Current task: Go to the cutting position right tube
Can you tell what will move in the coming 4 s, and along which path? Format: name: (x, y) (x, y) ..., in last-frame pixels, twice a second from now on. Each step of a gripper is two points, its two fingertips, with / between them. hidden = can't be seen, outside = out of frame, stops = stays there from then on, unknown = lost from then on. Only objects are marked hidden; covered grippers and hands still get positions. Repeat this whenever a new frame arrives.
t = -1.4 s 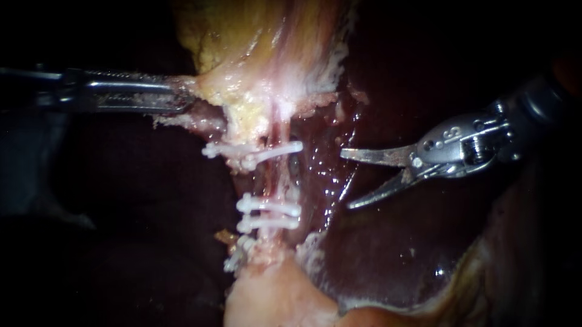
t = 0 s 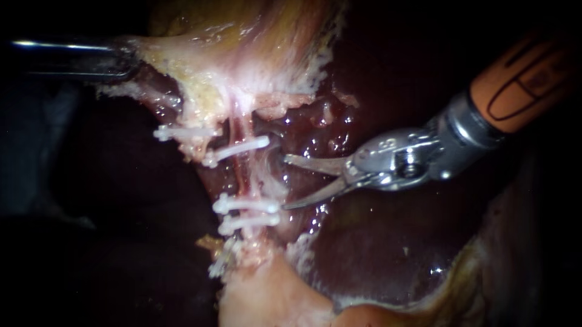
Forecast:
pink tube with white clips: (245, 174) (245, 174) (244, 175) (240, 176) (235, 181) (235, 189) (238, 193) (238, 193) (243, 186)
right gripper: (283, 158)/(281, 207) (255, 163)/(248, 208) (221, 165)/(218, 210) (192, 167)/(193, 211) (173, 175)/(176, 219) (166, 187)/(170, 234) (166, 191)/(173, 241) (166, 190)/(173, 239) (165, 201)/(165, 213)

